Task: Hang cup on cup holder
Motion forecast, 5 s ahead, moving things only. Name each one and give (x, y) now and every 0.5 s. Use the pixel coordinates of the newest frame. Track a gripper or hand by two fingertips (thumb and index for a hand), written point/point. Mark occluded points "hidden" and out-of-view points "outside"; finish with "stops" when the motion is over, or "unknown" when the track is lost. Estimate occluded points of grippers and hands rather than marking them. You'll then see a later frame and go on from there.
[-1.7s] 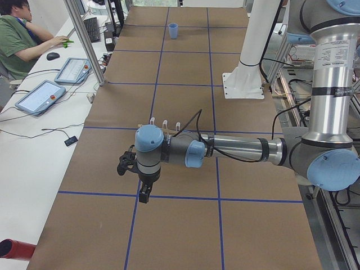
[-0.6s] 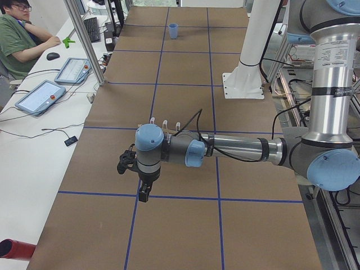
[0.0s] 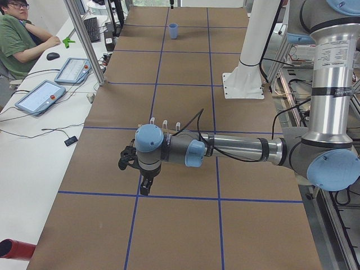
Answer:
light blue cup: (173, 31) (173, 31) (173, 31) (173, 31) (173, 31) (170, 31) (166, 30) (164, 30) (170, 29) (176, 29) (182, 29)
robot's left gripper: (147, 191)/(154, 172) (147, 190)/(154, 170) (146, 189)/(153, 169) (145, 188)/(153, 169) (145, 188)/(153, 169) (140, 182)/(149, 163) (132, 171)/(140, 153) (128, 142)/(134, 123) (137, 100)/(139, 82) (150, 67)/(148, 48) (167, 45)/(163, 28)
robot's right gripper: (173, 11)/(171, 7) (175, 22)/(173, 18) (174, 25)/(172, 21) (174, 28)/(172, 25) (173, 30)/(172, 29) (172, 29)/(172, 28) (167, 28)/(167, 28) (164, 29)/(164, 29) (171, 36)/(171, 36) (180, 37)/(180, 37) (181, 33)/(180, 33)

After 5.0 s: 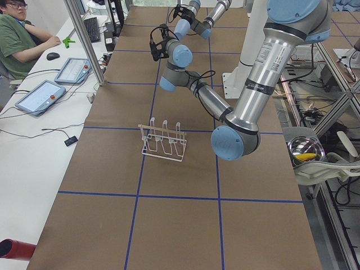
light blue cup: (182, 29) (183, 26) (184, 24) (185, 23) (186, 22) (187, 22) (181, 23) (176, 23) (171, 32) (166, 49) (162, 66)
human hand on the left: (58, 38)/(60, 42) (58, 38)/(60, 42) (58, 38)/(60, 42) (58, 38)/(60, 42) (58, 38)/(60, 42) (58, 38)/(60, 42) (38, 31)/(41, 32) (19, 23)/(22, 22) outside outside outside
robot's left gripper: (167, 45)/(163, 28) (173, 42)/(169, 26) (181, 42)/(177, 26) (184, 39)/(178, 24) (185, 38)/(179, 23) (187, 32)/(183, 21) (188, 32)/(183, 21) (179, 32)/(175, 20) (167, 43)/(165, 31) (164, 57)/(165, 44) (161, 68)/(163, 57)
robot's right gripper: (181, 33)/(180, 33) (182, 29)/(181, 30) (182, 28)/(182, 29) (182, 29)/(182, 30) (183, 30)/(183, 30) (184, 28)/(183, 30) (187, 20)/(183, 32) (182, 20)/(179, 32) (159, 19)/(156, 25) (149, 23)/(148, 21) (154, 23)/(153, 17)

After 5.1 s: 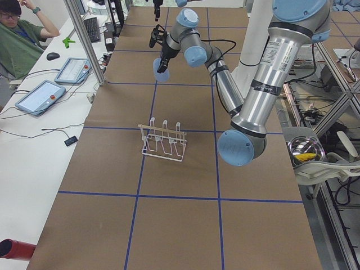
light blue cup: (161, 70) (154, 84) (148, 98) (146, 105) (146, 109) (149, 113) (151, 118) (153, 123) hidden hidden hidden
human hand on the right: (22, 4)/(18, 1) (22, 4)/(18, 1) (22, 6)/(18, 2) (22, 10)/(18, 6) (22, 14)/(18, 11) (22, 15)/(18, 11) (22, 15)/(18, 12) (21, 16)/(18, 12) (21, 16)/(17, 11) (20, 14)/(16, 8) (20, 12)/(16, 6)
robot's left gripper: (159, 72)/(162, 62) (151, 85)/(156, 76) (143, 99)/(148, 92) (141, 107)/(146, 99) (142, 109)/(147, 101) (145, 112)/(150, 104) (144, 117)/(149, 109) (141, 119)/(148, 108) (135, 132)/(141, 118) (142, 169)/(146, 151) (162, 197)/(163, 177)
robot's right gripper: (157, 23)/(156, 16) (162, 22)/(162, 16) (163, 22)/(163, 16) (164, 22)/(164, 16) (164, 22)/(164, 16) (164, 22)/(164, 17) (164, 22)/(164, 17) (164, 20)/(165, 15) (167, 17)/(168, 12) (173, 11)/(174, 6) (178, 7)/(180, 2)

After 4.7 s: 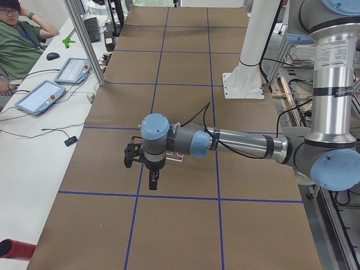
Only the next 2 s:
robot's left gripper: (152, 186)/(155, 167) (163, 196)/(164, 177) (163, 193)/(163, 174) stops

